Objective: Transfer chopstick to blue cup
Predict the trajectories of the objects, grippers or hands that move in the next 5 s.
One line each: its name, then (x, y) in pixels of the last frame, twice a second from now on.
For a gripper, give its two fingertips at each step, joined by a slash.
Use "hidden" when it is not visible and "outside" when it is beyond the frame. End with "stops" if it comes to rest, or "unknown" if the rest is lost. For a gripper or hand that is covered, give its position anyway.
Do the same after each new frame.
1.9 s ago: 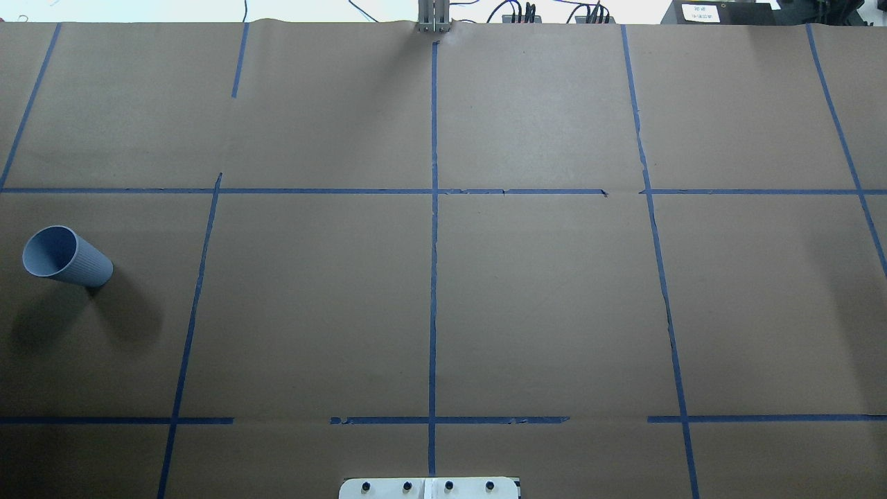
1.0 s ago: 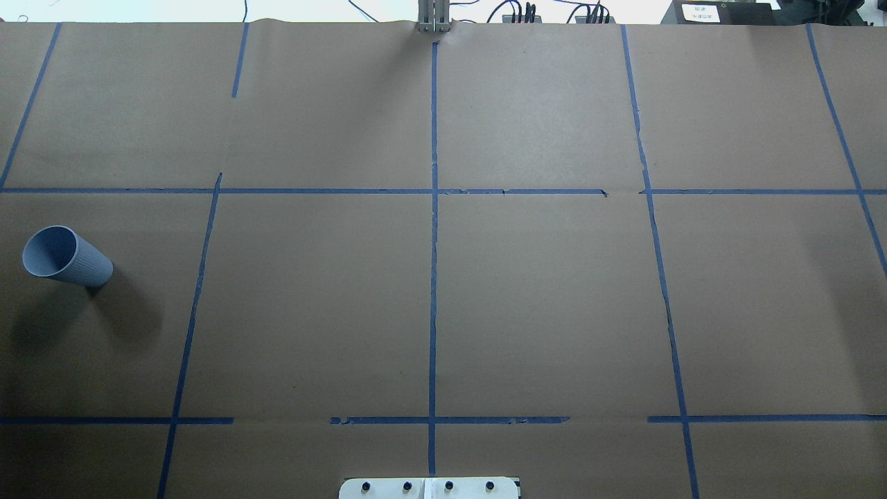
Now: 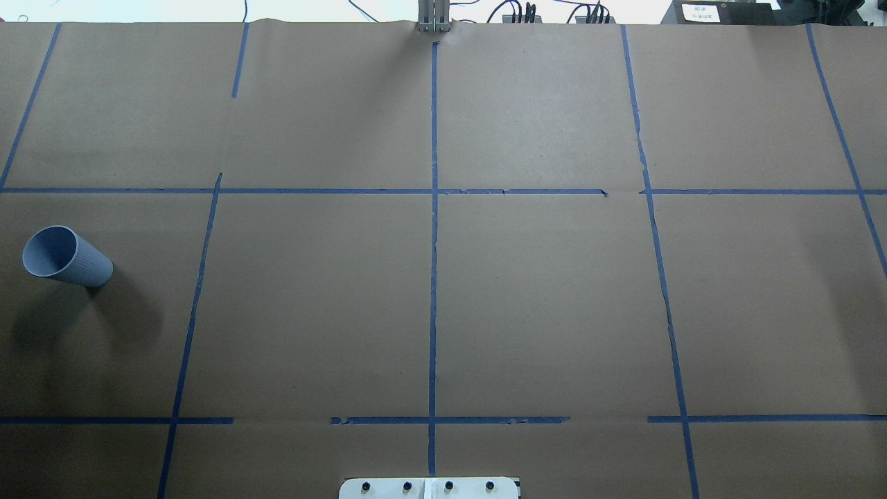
blue cup: (67, 256) (67, 256) (67, 256) (67, 252) (77, 245) (118, 221) (332, 195) (421, 212) (435, 236) (426, 238) (425, 238)
robot's left gripper: outside outside/(26, 216) outside/(52, 237) (17, 245)/(51, 245) (46, 240)/(49, 240) (122, 195)/(125, 195) (308, 188)/(311, 188) (397, 207)/(400, 206) (409, 228)/(412, 228) (401, 232)/(416, 232) (353, 205)/(403, 203)

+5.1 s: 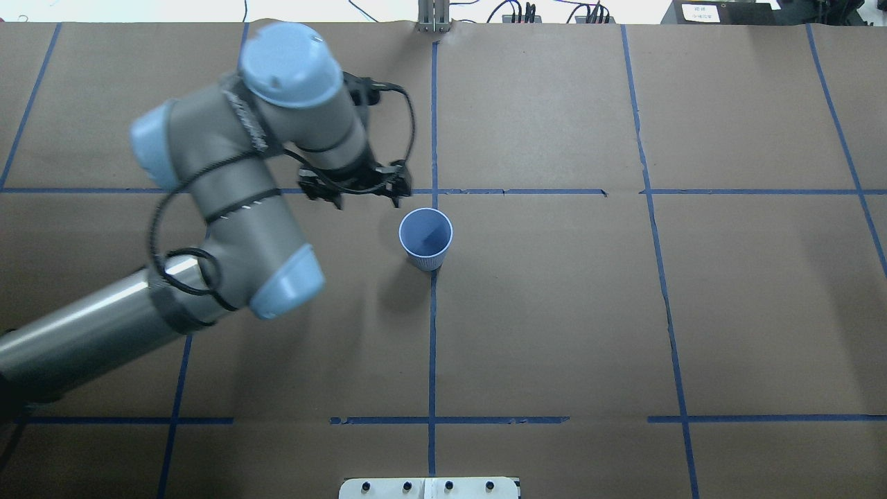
robot's left gripper: (329, 196)/(380, 196) (146, 134)/(199, 145) outside/(1, 162) outside outside outside outside outside outside outside outside

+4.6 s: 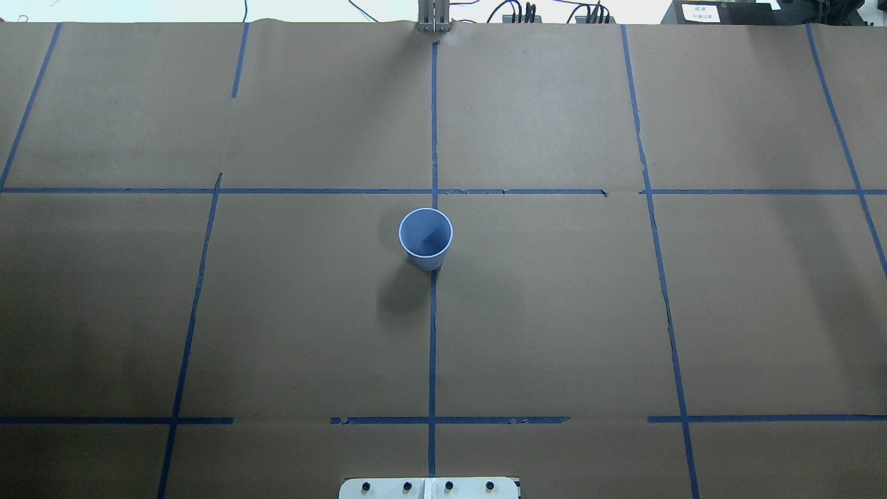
pink chopstick: hidden hidden (703, 183) (508, 166) (476, 172) (450, 179) (437, 192) (437, 206) stops
robot's right gripper: outside outside (714, 125)/(720, 125) (530, 110)/(536, 112) (477, 94)/(483, 98) (463, 121)/(468, 124) (459, 148)/(464, 150) (456, 161)/(465, 166) (446, 142)/(485, 160) (517, 105)/(574, 120) (674, 105)/(729, 102)

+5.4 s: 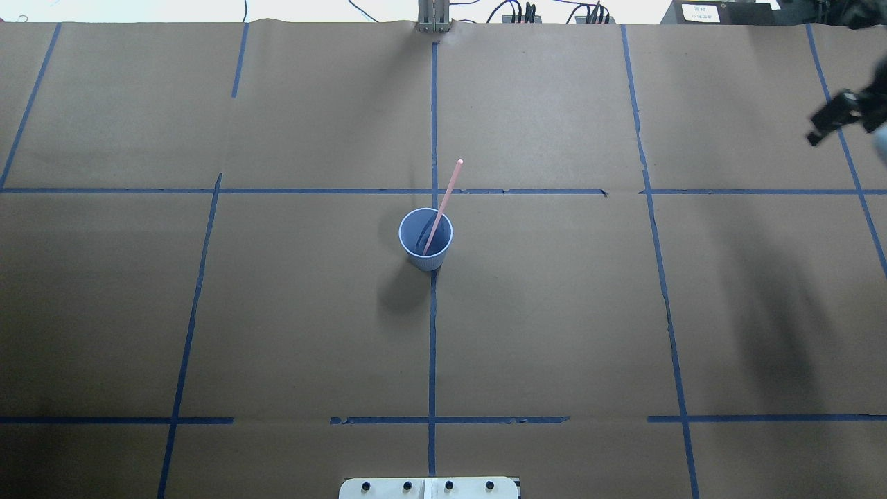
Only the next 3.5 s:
robot's right gripper: (815, 145)/(867, 133) outside outside stops

